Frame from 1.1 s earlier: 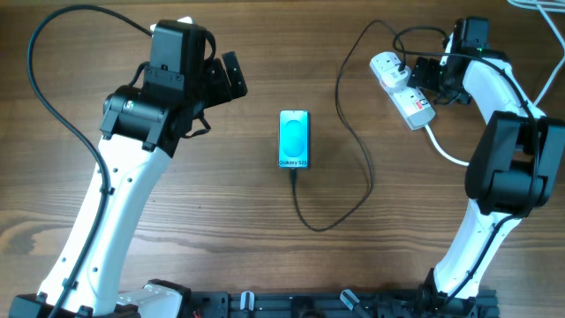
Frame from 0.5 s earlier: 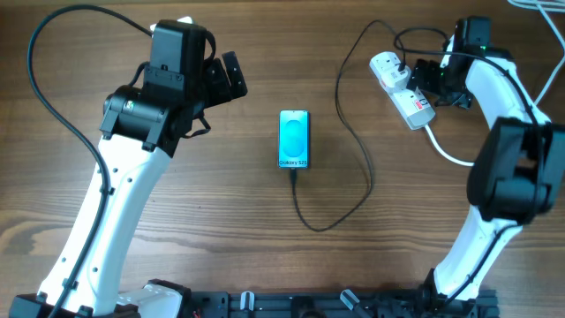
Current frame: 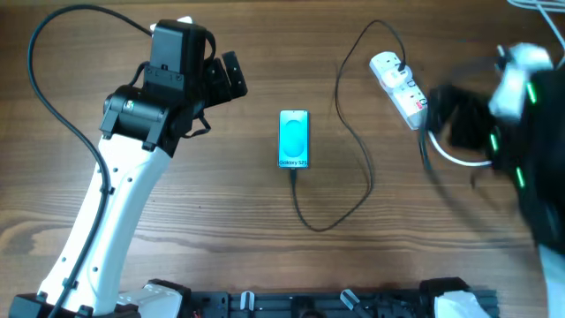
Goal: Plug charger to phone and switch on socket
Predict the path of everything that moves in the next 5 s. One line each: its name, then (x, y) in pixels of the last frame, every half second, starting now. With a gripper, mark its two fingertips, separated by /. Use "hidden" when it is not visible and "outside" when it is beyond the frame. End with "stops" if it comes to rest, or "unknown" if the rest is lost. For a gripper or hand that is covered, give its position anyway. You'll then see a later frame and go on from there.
robot's left gripper: (186, 84)/(235, 70) (186, 84)/(235, 70) (186, 84)/(234, 70) (186, 84)/(234, 70) (186, 84)/(234, 70) (186, 84)/(234, 70) (184, 93)/(233, 80) (162, 165)/(210, 171) (154, 165)/(204, 172) (148, 163)/(195, 163) (137, 171)/(186, 167)
robot's right gripper: (431, 94)/(488, 106) (455, 234)/(511, 249) (410, 180)/(464, 170) (391, 167)/(440, 151) (408, 163)/(457, 160) stops

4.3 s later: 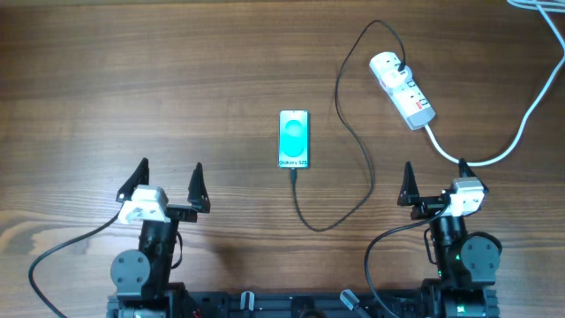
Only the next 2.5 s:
robot's left gripper: (147, 159)/(197, 163) (143, 170)/(191, 168) (137, 170)/(186, 167) stops

